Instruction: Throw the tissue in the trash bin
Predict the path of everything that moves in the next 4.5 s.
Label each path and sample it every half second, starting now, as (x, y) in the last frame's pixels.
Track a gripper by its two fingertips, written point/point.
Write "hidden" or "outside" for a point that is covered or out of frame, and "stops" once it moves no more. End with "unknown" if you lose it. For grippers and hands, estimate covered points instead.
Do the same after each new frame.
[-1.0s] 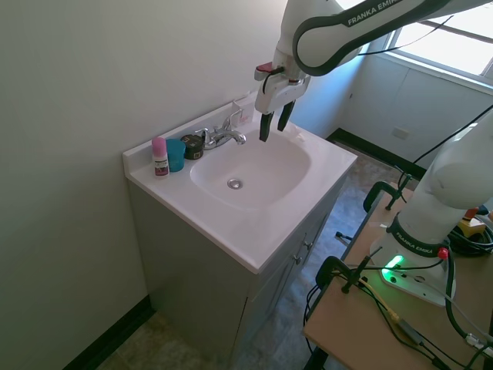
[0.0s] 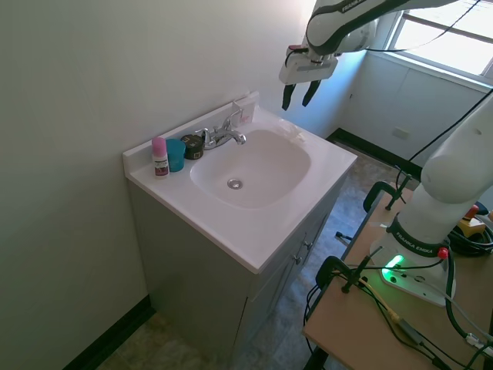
crumpled white tissue: (291, 131) (291, 131) (291, 131) (291, 131) (292, 131) (300, 119) (310, 106) (319, 92) (315, 109) hidden
robot gripper with black fingers: (284, 109)/(304, 106) (285, 118)/(303, 113) (285, 126)/(303, 120) (285, 134)/(302, 127) (288, 133)/(299, 129) (297, 120)/(305, 118) (308, 106)/(313, 105) (319, 92)/(321, 92) (315, 108)/(316, 108) (311, 116)/(315, 116)

